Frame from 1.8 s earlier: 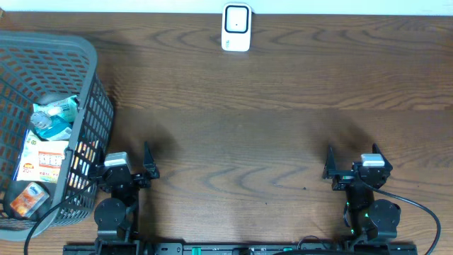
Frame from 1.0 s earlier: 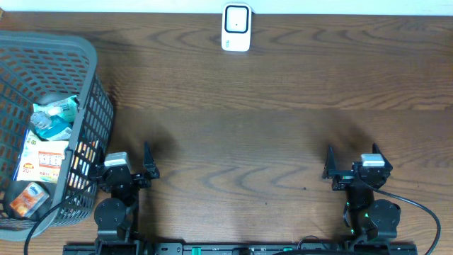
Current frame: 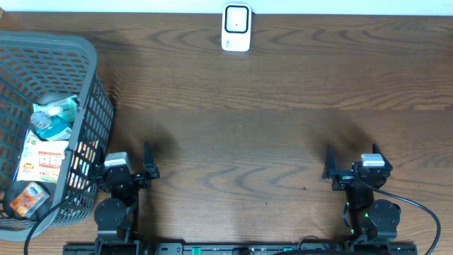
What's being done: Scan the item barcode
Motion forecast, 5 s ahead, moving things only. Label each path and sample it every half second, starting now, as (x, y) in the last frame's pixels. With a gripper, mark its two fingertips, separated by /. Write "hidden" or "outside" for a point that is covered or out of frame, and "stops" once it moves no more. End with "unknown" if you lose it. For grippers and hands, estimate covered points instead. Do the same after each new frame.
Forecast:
robot's left gripper: (105, 148)/(144, 143) (105, 148)/(144, 143) (105, 148)/(144, 143) (105, 148)/(144, 143) (105, 148)/(144, 143) (121, 145)/(158, 144) (127, 136)/(163, 137) (111, 86)/(152, 82) (77, 73)/(116, 55) (19, 124)/(37, 85) (40, 133)/(44, 94)

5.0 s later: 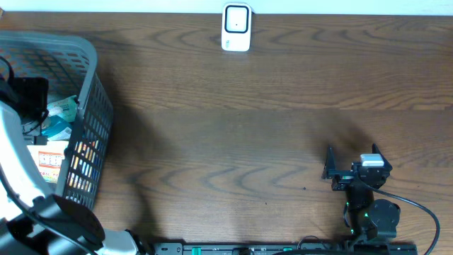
blue mouthwash bottle: (52, 127) (52, 127) (50, 120) (36, 93) (87, 59) (190, 66) (243, 109) (220, 122) (215, 119) stops
robot's left gripper: (40, 133)/(44, 94) (53, 130)/(53, 111) (51, 125)/(51, 117) (23, 104)/(22, 93) (58, 58)/(59, 47) (200, 70)/(208, 65) (241, 105)/(248, 102) (213, 117)/(221, 116) (202, 116)/(221, 115) (185, 89)/(224, 87) (19, 96)/(52, 57)

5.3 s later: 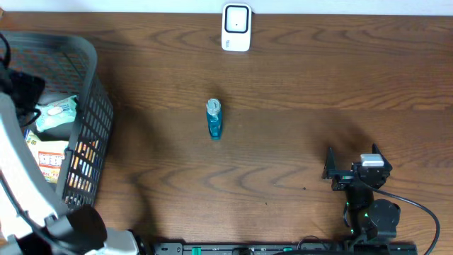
yellow snack bag: (54, 160) (54, 160) (54, 160) (52, 141) (82, 111) (161, 64) (235, 52) (279, 92) (323, 132) (325, 132) (327, 132)
robot's left gripper: (8, 140)/(30, 100) (41, 163)/(54, 129) (53, 167)/(65, 134) (67, 161)/(68, 158) (16, 109)/(17, 105) (90, 29)/(91, 27) (268, 65)/(272, 66) (272, 109)/(276, 110) (280, 111)/(307, 129) (294, 127)/(314, 148) (302, 151)/(303, 151)

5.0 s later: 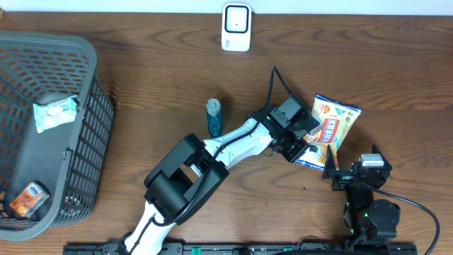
blue mouthwash bottle: (214, 119) (214, 119) (214, 119) (211, 120) (202, 122) (192, 123) (185, 129) (184, 139) stops
yellow snack bag: (327, 132) (328, 133) (327, 134) (323, 130) (302, 117) (282, 104) (268, 95) stops
robot's left gripper: (304, 150)/(305, 151) (288, 116)/(300, 129) (299, 120)/(320, 142) (305, 150)/(309, 155) (298, 144)/(298, 145) (242, 113)/(243, 113) (239, 99)/(264, 111) (186, 47)/(228, 54) (21, 115)/(44, 77) (49, 123)/(55, 90) (58, 125)/(63, 95)

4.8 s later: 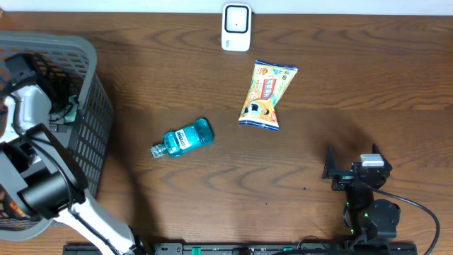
mint green wipes pack: (55, 113) (56, 113) (55, 106) (68, 94) (126, 117) (184, 141) (230, 159) stops
robot's left gripper: (57, 124)/(62, 93) (63, 117)/(64, 112) (40, 109)/(41, 103) (93, 94)/(97, 88) (221, 135)/(226, 134) (231, 155)/(253, 154) (235, 127)/(240, 127) (76, 98)/(114, 67) (4, 170)/(28, 128) (35, 204)/(55, 168) (49, 221)/(65, 186)

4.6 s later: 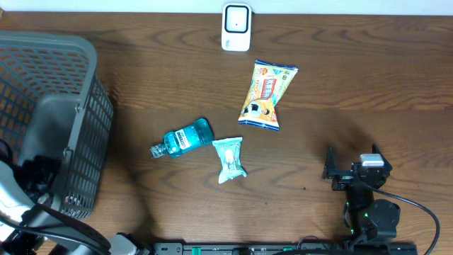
dark green square packet: hidden hidden hidden hidden hidden (5, 113) (130, 90) (254, 117) (266, 149) (266, 153) (266, 154)
grey plastic basket: (44, 133) (45, 137) (45, 141) stops
orange tissue pack: (29, 200) hidden hidden hidden hidden (28, 209) stops
robot's left gripper: (40, 211)/(59, 176) (52, 222)/(68, 187) (60, 225)/(72, 191) (68, 226)/(79, 195) (66, 217)/(73, 197) (14, 125)/(17, 106) (161, 69)/(177, 64) (253, 127)/(271, 130) (257, 152)/(279, 156) (237, 106)/(267, 110) (61, 88)/(99, 60)

